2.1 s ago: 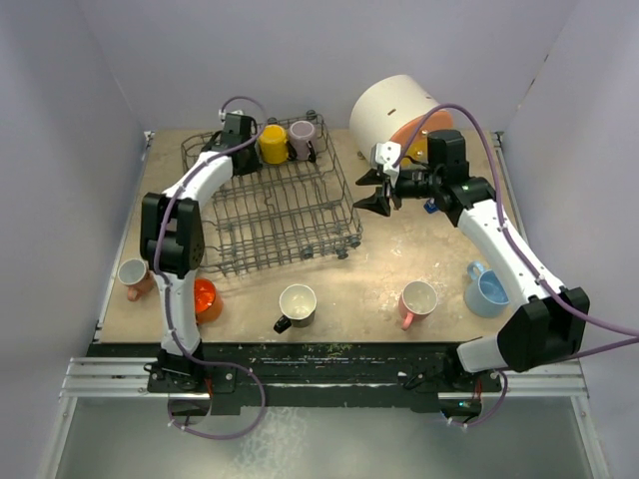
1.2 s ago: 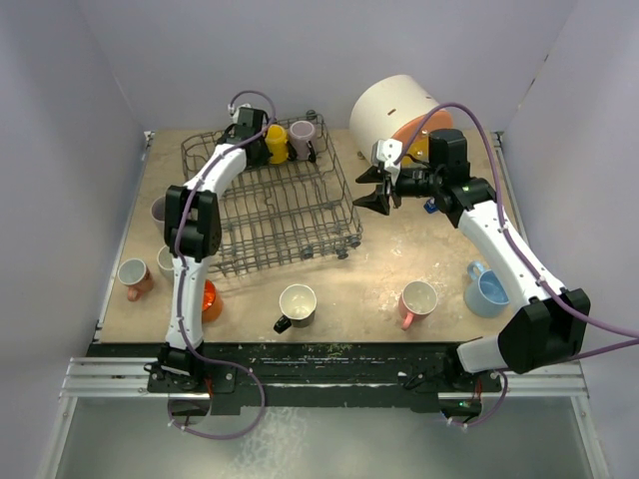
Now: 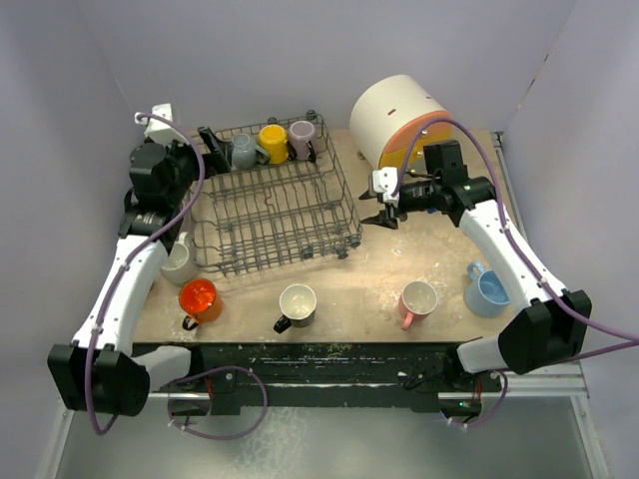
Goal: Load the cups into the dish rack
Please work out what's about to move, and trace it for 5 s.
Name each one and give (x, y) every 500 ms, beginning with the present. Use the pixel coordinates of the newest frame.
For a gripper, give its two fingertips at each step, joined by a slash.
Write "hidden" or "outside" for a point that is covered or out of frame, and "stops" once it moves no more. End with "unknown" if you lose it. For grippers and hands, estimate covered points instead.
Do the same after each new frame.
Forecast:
large lilac mug: (171, 215) (171, 215) (171, 215) (171, 215) (171, 215) (172, 215) (170, 214) (154, 207) hidden (215, 148) (242, 146)
robot's left gripper: (196, 148)/(231, 144) (195, 171)/(229, 162) (169, 196)/(196, 179) (161, 195)/(170, 184) (172, 200)/(181, 191) (176, 207)/(182, 202) (177, 204)/(178, 203) (160, 190)/(161, 189) (163, 173)/(164, 172) (194, 145)/(196, 145) (254, 147)/(255, 147)
robot's right gripper: (361, 221)/(359, 199) (364, 223)/(362, 201) (360, 222)/(356, 201) (355, 219)/(350, 199) (350, 215)/(346, 196) (348, 213)/(346, 194) (348, 214)/(345, 195) (347, 212)/(344, 193) (346, 209)/(343, 190) (340, 199)/(338, 181) (345, 172)/(346, 158)

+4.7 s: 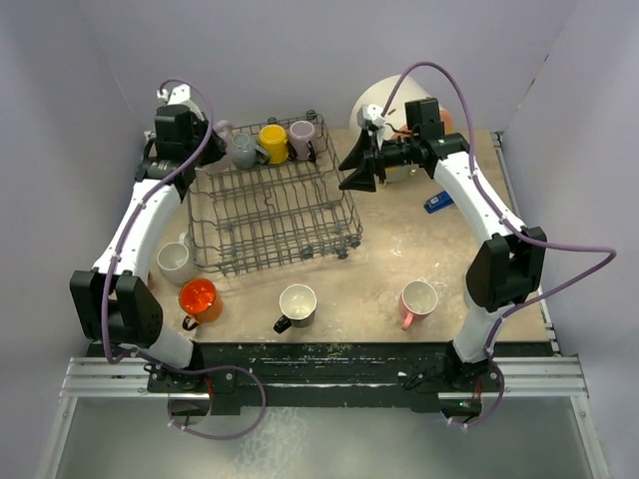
large lilac mug: (215, 148) (265, 144) (294, 140) (307, 135) (316, 128) (323, 123) (327, 120) (329, 118) (330, 115) (329, 119) (329, 124)
robot's left gripper: (222, 143)/(224, 142) (270, 145)/(271, 146) (296, 152)/(298, 153) (315, 151)/(316, 152) (321, 150)/(322, 151) (331, 144)/(332, 146) (335, 143)/(335, 145) (336, 142)/(336, 144) (336, 139)/(337, 141) (327, 128)/(335, 150) (302, 125)/(325, 161)
robot's right gripper: (339, 186)/(339, 169) (347, 167)/(348, 155) (346, 157)/(345, 153) (342, 153)/(341, 154) (340, 148)/(337, 157) (339, 137)/(336, 151) (334, 136)/(332, 150) (333, 140)/(331, 148) (332, 141)/(332, 144) stops

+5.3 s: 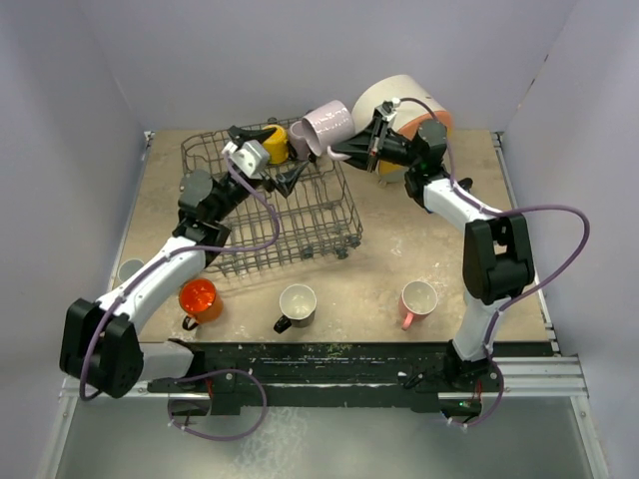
large lilac mug: (329, 128) (324, 131) (321, 120) (305, 126) (297, 132) (294, 139) (293, 148) (293, 157) (293, 158) stops
robot's left gripper: (278, 129)/(307, 159) (245, 142)/(281, 156) (233, 156)/(269, 158) (230, 160)/(266, 159) (229, 167)/(265, 164) (226, 169)/(262, 165) stops
robot's right gripper: (331, 149)/(331, 152) (326, 152)/(327, 155) (323, 144)/(325, 145) (309, 150)/(312, 151) (300, 152)/(303, 152) (301, 159)/(304, 157) (301, 166)/(304, 164) (303, 174)/(306, 171) (306, 175)/(308, 171) (309, 173)/(311, 169) (315, 174)/(317, 171)

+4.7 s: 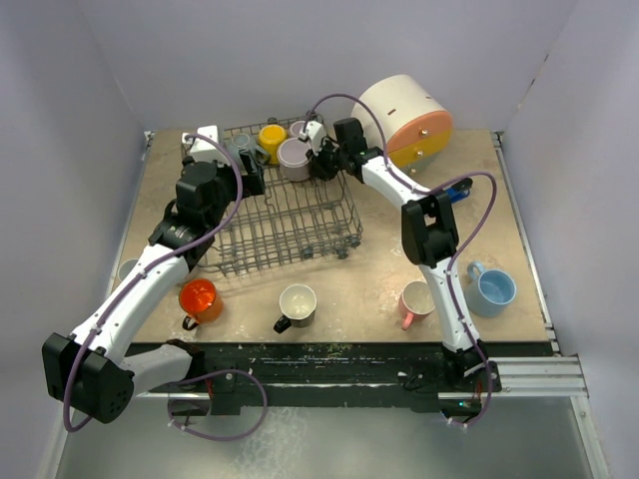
robot's left gripper: (225, 171)/(261, 167) (225, 172)/(261, 168) (224, 171)/(260, 167) (225, 171)/(261, 167) (238, 180)/(271, 174) (245, 187)/(277, 182) (249, 199)/(280, 196) (258, 214)/(280, 209) (285, 232)/(303, 231) (295, 274)/(308, 277) (288, 283)/(303, 286)
robot's right gripper: (311, 173)/(314, 169) (316, 174)/(318, 171) (315, 172)/(319, 165) (312, 155)/(319, 143) (321, 155)/(328, 134) (340, 181)/(344, 152) (353, 204)/(356, 170) (373, 225)/(382, 189) (375, 237)/(384, 203) (376, 241)/(387, 210) (375, 241)/(385, 211)

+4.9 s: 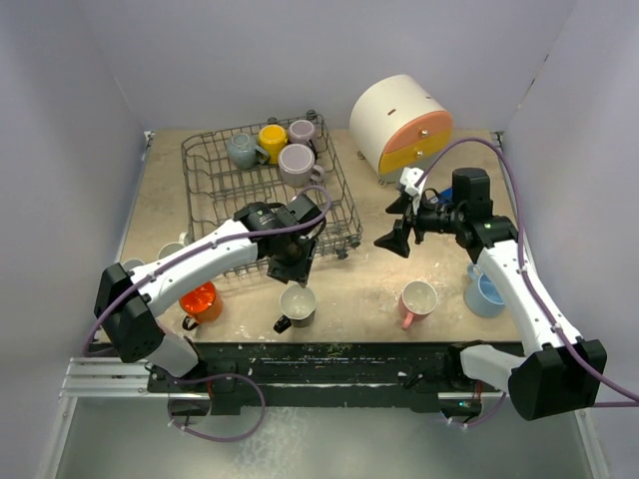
black mug with white inside: (298, 305) (298, 305) (301, 301) (299, 298) (302, 270) (305, 243) (308, 209) (315, 178) (321, 148) (334, 134) (342, 132)
robot's left gripper: (289, 282)/(305, 285) (281, 295)/(292, 298) (286, 297)/(289, 298) (284, 294)/(287, 295) (290, 280)/(293, 281) (294, 251)/(296, 251) (292, 207)/(294, 206) (301, 174)/(302, 174) (307, 143)/(307, 143) (326, 132)/(326, 132) (334, 129)/(334, 129)
robot's right gripper: (375, 241)/(385, 211) (374, 245)/(384, 216) (373, 246)/(383, 218) (372, 246)/(380, 218) (372, 241)/(378, 210) (372, 236)/(377, 205) (372, 233)/(377, 201) (372, 225)/(377, 192) (363, 211)/(369, 178) (348, 190)/(352, 170) (333, 178)/(335, 169)

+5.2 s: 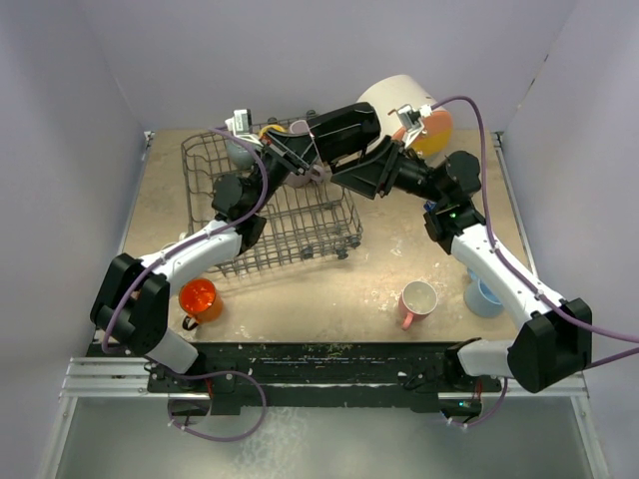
black mug with white inside: (343, 133) (344, 136) (341, 142) (343, 142) (345, 142) (341, 145) (334, 149) (332, 155) (330, 161) (321, 156) (296, 155)
robot's left gripper: (333, 128)/(333, 128) (337, 132)/(337, 132) (331, 136)/(331, 137) (303, 153)/(306, 154) (272, 190)/(279, 185) (243, 216)/(264, 202) (218, 224)/(250, 212) (214, 215)/(250, 209) (218, 199)/(256, 195) (216, 188)/(253, 180) (214, 186)/(251, 178)
robot's right gripper: (332, 175)/(334, 169) (333, 168)/(333, 167) (331, 171)/(331, 170) (332, 172)/(332, 172) (335, 172)/(336, 171) (335, 175)/(336, 173) (333, 177)/(334, 175) (337, 183)/(338, 180) (340, 180)/(341, 177) (334, 176)/(335, 173) (309, 171)/(310, 168)

